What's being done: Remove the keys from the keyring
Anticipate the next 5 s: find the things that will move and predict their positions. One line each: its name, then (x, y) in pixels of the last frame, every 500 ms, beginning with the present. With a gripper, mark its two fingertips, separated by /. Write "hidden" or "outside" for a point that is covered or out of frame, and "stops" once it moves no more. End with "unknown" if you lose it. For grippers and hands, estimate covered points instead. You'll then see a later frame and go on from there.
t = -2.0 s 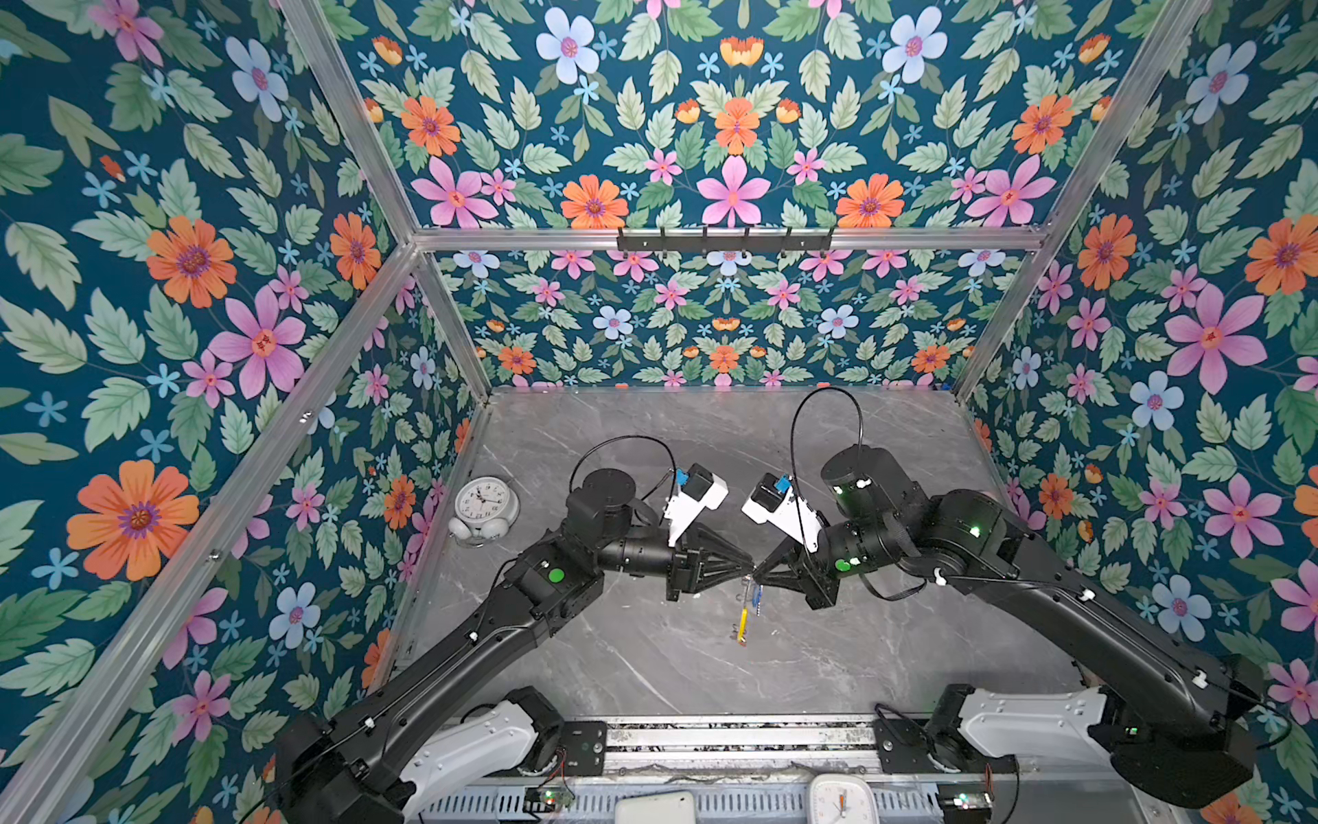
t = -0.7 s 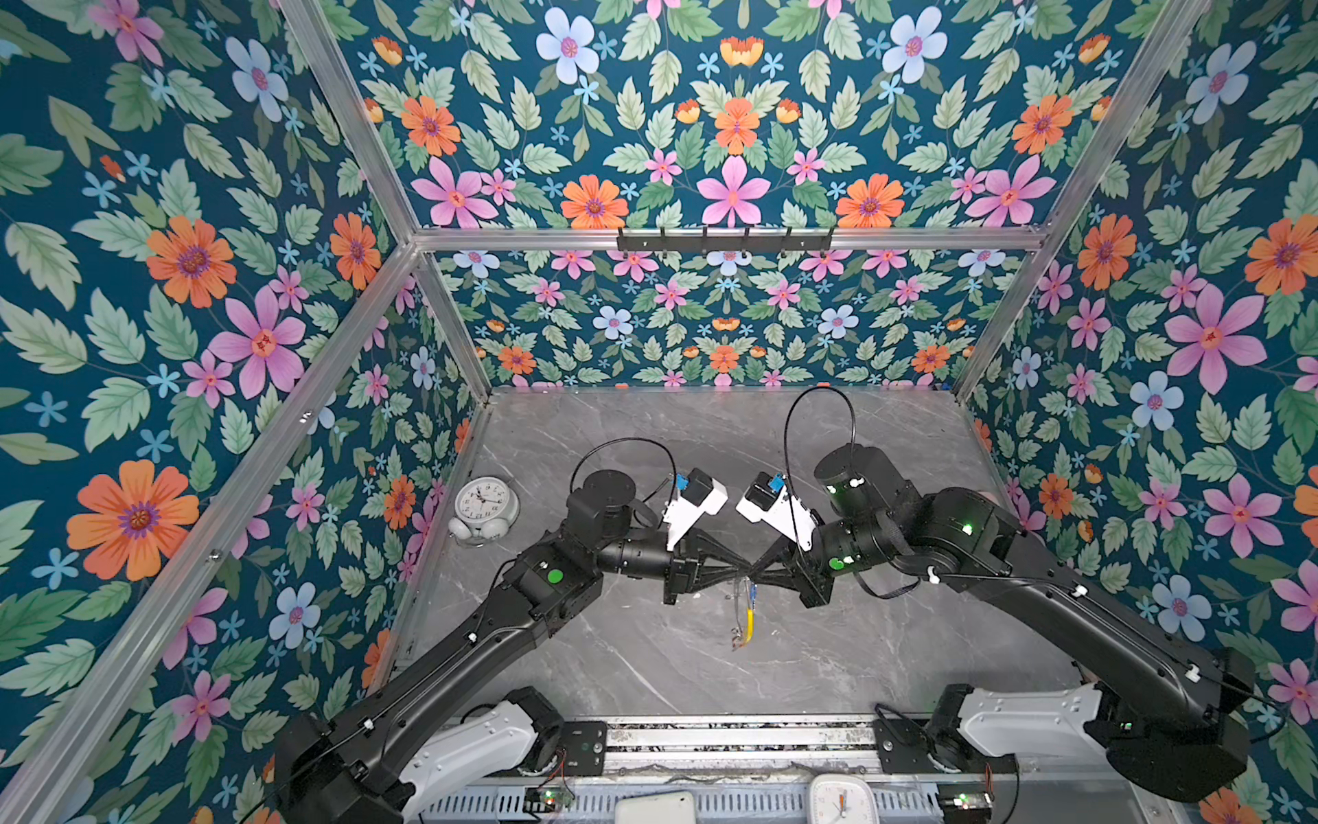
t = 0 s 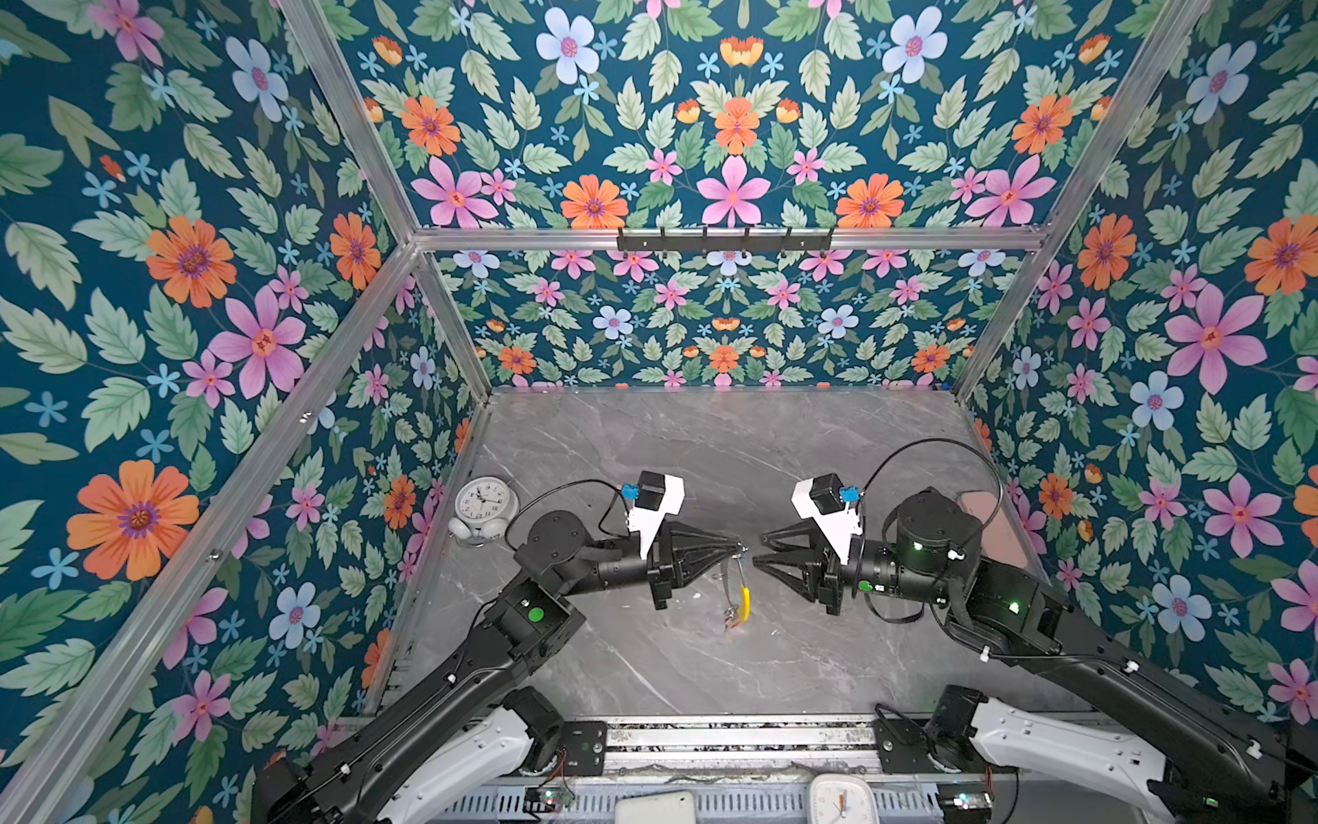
large metal keyring with yellow grip: (735, 591) (733, 585) (733, 587) (734, 589) (720, 596) (705, 593) (702, 578) (717, 591) (740, 590) (731, 591) (739, 599)
key with red tag: (731, 622) (723, 615) (729, 624) (728, 626) (701, 642) (682, 642) (684, 605) (704, 629) (740, 619) (720, 619) (723, 629)
robot's right gripper: (754, 560)/(760, 541) (738, 565)/(744, 544) (738, 553)/(739, 547) (738, 559)/(738, 557) (733, 568)/(734, 566) (729, 579)/(729, 578) (753, 605)/(757, 579) (751, 558)/(753, 536) (741, 561)/(740, 552) (739, 555)/(739, 554) (752, 559)/(753, 558)

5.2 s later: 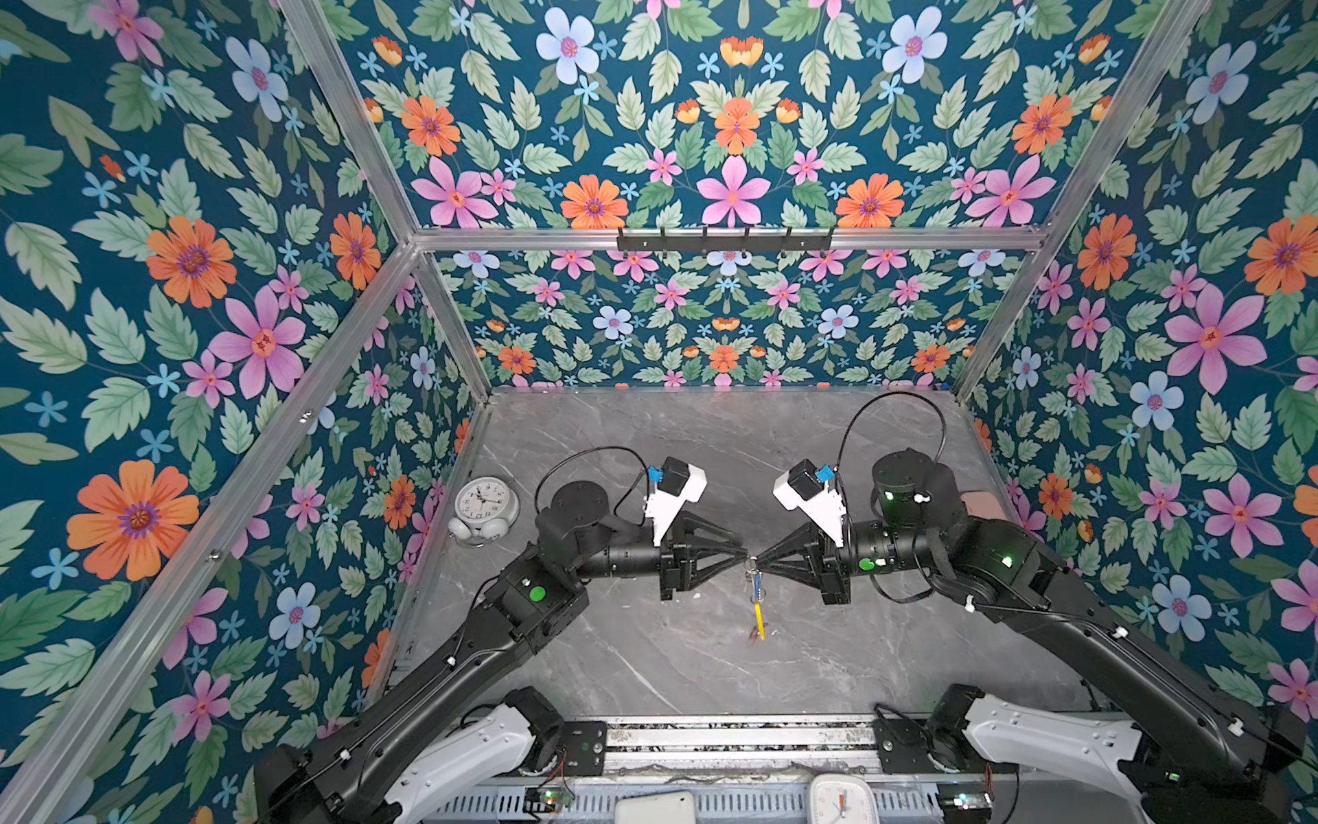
large metal keyring with yellow grip: (756, 602) (756, 601) (756, 600) (750, 598) (738, 589) (731, 579) (725, 581) (733, 581) (701, 575) (721, 583) (706, 575)
blue-capped key: (758, 585) (754, 584) (751, 584) (745, 579) (740, 566) (733, 556) (731, 554) (731, 554) (723, 571) (729, 575) (774, 554)
key with red tag: (754, 632) (756, 630) (758, 628) (748, 635) (731, 628) (715, 610) (715, 623) (727, 614) (664, 622) (704, 618) (725, 606)
robot's left gripper: (743, 542)/(747, 555) (752, 563)/(753, 570) (754, 569)/(754, 569) (745, 562)/(745, 562) (737, 550)/(737, 550) (732, 538)/(732, 539) (732, 538)/(732, 538) (730, 537)/(730, 537) (730, 533)/(730, 534) (724, 533)/(724, 533) (703, 536)/(703, 536)
robot's right gripper: (758, 564)/(758, 564) (760, 567)/(760, 567) (757, 565)/(757, 565) (762, 567)/(767, 549) (755, 560)/(761, 540) (737, 563)/(745, 542) (734, 555)/(740, 539) (736, 552)/(737, 550) (727, 569)/(727, 567) (734, 572)/(734, 571) (778, 554)/(778, 554)

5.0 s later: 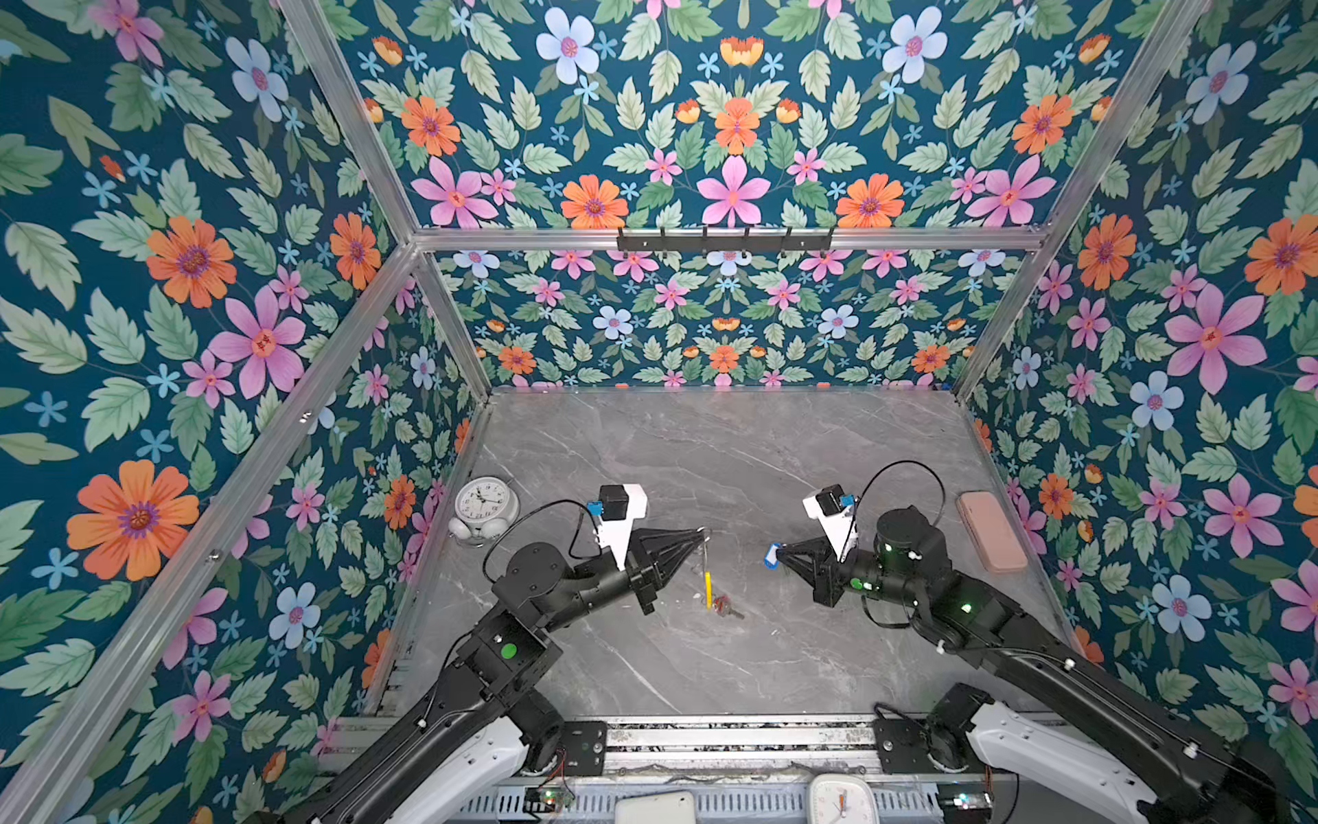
large metal keyring with yellow grip: (706, 575) (715, 562) (713, 566) (711, 568) (715, 566) (715, 568) (730, 558) (746, 555) (747, 568) (737, 577) (731, 558)
blue-capped key: (774, 554) (770, 589) (761, 598) (752, 606) stops
key with red tag: (725, 606) (706, 583) (711, 598) (715, 611) (717, 591) (711, 611) (716, 602) (733, 612) (737, 628) stops
robot's left gripper: (703, 536)/(703, 536) (702, 536)/(702, 536) (702, 536)/(702, 536) (702, 536)/(702, 536) (704, 534)/(704, 534) (706, 529)/(706, 530) (706, 527)/(706, 528) (693, 525)/(708, 546) (712, 545)/(721, 567) (726, 565)/(726, 565) (720, 546)/(720, 546)
robot's right gripper: (778, 554)/(778, 554) (774, 585)/(775, 584) (768, 590)/(772, 590) (771, 581)/(783, 581) (762, 542)/(773, 531) (713, 559)/(728, 534) (716, 554)/(717, 552) (749, 541)/(750, 540) (758, 568)/(758, 567) (751, 565)/(751, 563) (762, 552)/(764, 536)

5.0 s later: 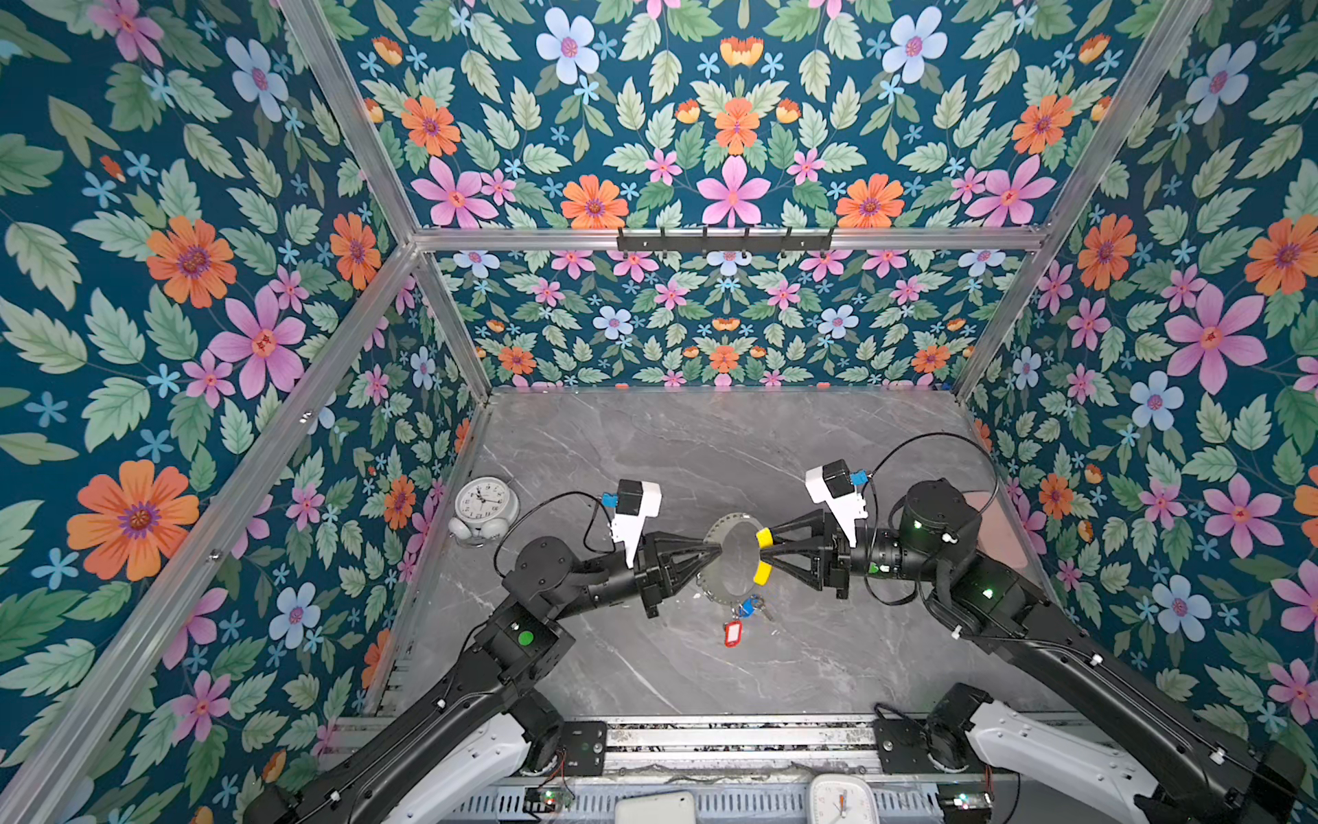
large metal keyring with yellow grip: (731, 558) (721, 511) (721, 506) (721, 505) (717, 503) (713, 501) (713, 499) (728, 533) (761, 553) (749, 578) (737, 604)
key with red tag: (733, 630) (731, 579) (733, 564) (731, 562) (728, 569) (736, 562) (732, 556) (739, 533) (754, 537) (746, 560) (739, 583)
robot's left gripper: (720, 546)/(720, 546) (707, 501)/(707, 501) (705, 495)/(705, 495) (706, 495)/(706, 495) (704, 495)/(704, 495) (697, 492)/(697, 492) (691, 493)/(702, 494) (700, 513)/(712, 514) (696, 541)/(710, 545) (712, 534)/(723, 550) (736, 541)/(740, 552)
robot's right gripper: (762, 552)/(764, 536) (753, 560)/(761, 544) (735, 558)/(744, 546) (736, 553)/(739, 549) (735, 554)/(735, 553) (738, 550)/(738, 549) (739, 539)/(740, 538) (747, 515)/(748, 514) (759, 496)/(759, 495) (757, 534)/(757, 533) (752, 559)/(752, 558)

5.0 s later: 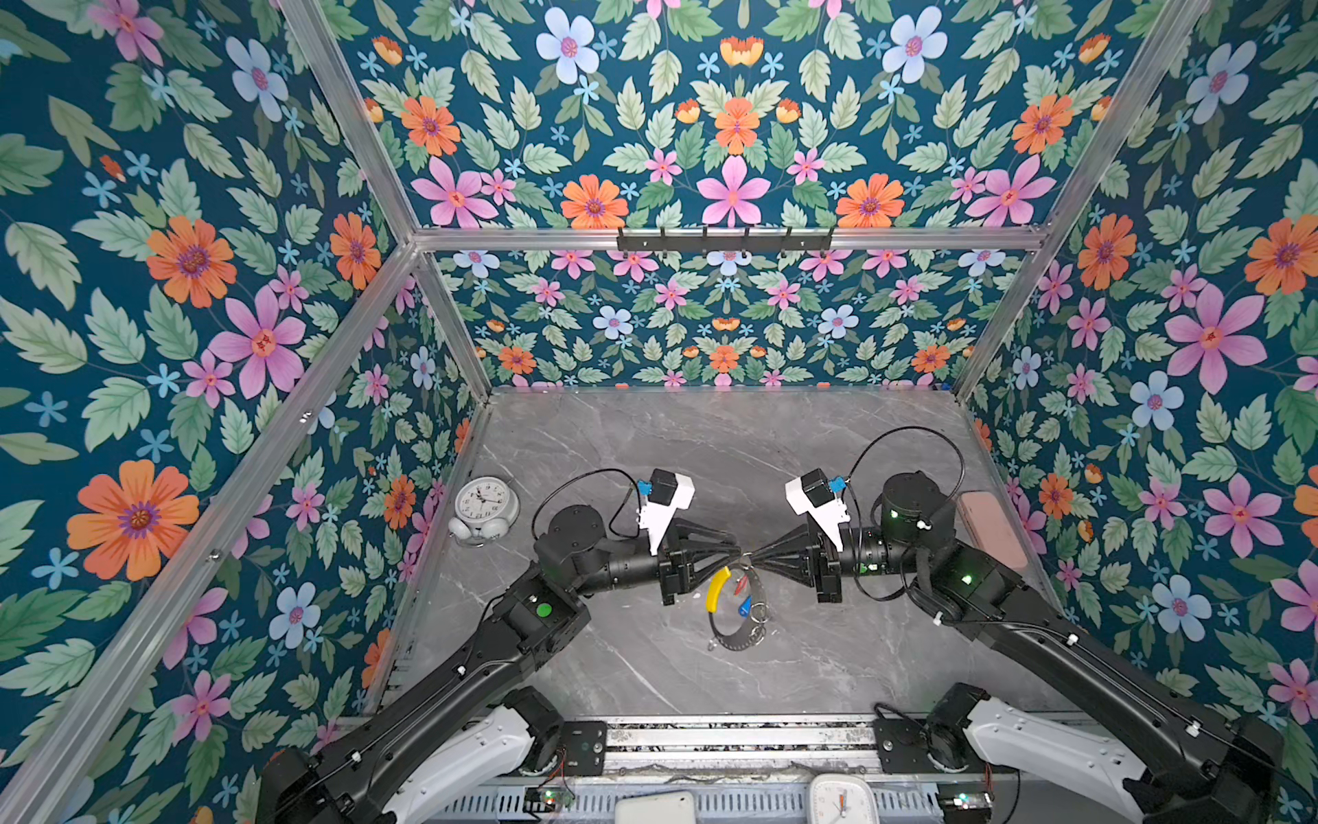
large metal keyring with yellow grip: (737, 604) (748, 579) (751, 567) (748, 564) (737, 548) (737, 550) (734, 556) (737, 550) (743, 562) (741, 575) (739, 575)
key with red tag: (739, 583) (751, 573) (750, 567) (748, 563) (739, 551) (733, 548) (731, 551) (740, 550) (745, 560) stops
robot's left gripper: (736, 541)/(740, 552) (742, 547)/(745, 555) (746, 547)/(746, 547) (738, 539)/(738, 539) (729, 527)/(729, 527) (727, 526)/(727, 526) (726, 523)/(726, 523) (715, 516)/(720, 536) (730, 531)/(737, 547) (739, 545)/(741, 551) (741, 550)/(741, 550)
robot's right gripper: (752, 559)/(752, 558) (752, 551)/(752, 550) (750, 547)/(750, 546) (766, 544)/(767, 524) (765, 528)/(766, 511) (738, 532)/(738, 521) (736, 523)/(736, 523) (745, 528)/(745, 528) (749, 538)/(749, 538) stops

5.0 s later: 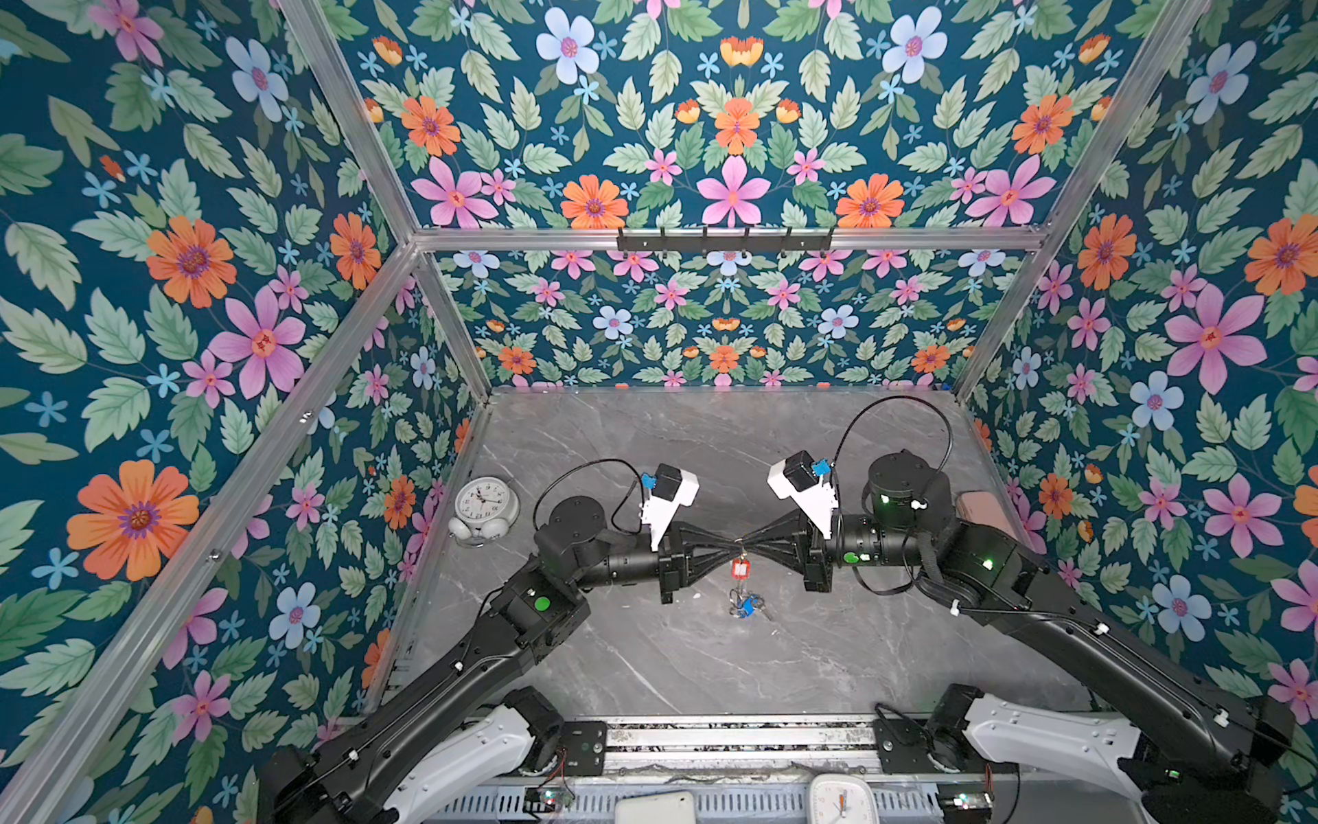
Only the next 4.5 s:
robot's right gripper: (744, 544)/(745, 543) (755, 532)/(764, 513) (740, 524)/(748, 511) (746, 525)/(755, 508) (732, 541)/(738, 518) (736, 543)/(739, 531) (736, 541)/(737, 536) (736, 537)/(736, 536) (729, 536)/(729, 535) (752, 529)/(743, 510)

